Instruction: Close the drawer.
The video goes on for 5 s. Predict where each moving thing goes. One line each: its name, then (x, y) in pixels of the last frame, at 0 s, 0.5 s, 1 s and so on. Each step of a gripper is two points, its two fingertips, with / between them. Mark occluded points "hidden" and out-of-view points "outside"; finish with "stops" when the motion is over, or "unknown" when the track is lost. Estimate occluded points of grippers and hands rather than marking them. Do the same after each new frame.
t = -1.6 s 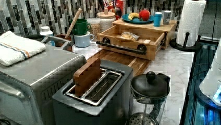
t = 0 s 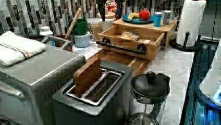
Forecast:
wooden drawer with black handle: (132, 41) (132, 41) (132, 41) (132, 41) (132, 41) (132, 41) (132, 41) (133, 40) (134, 39) (137, 37) (140, 34)
black robot gripper: (103, 21)/(104, 21) (103, 28)/(104, 27) (102, 35)/(104, 34) (104, 44)/(106, 43) (107, 54)/(109, 54) (113, 61)/(114, 61) (112, 60)/(113, 60) (114, 55)/(116, 55) (117, 50)/(119, 50) (121, 48)/(123, 48) (127, 45)/(128, 45)

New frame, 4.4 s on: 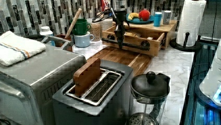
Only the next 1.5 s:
wooden drawer with black handle: (136, 38) (139, 35) (143, 32) (144, 31)
black robot gripper: (120, 49)/(122, 49) (125, 46)/(127, 46) (130, 42)/(132, 42) (132, 40)/(134, 40)

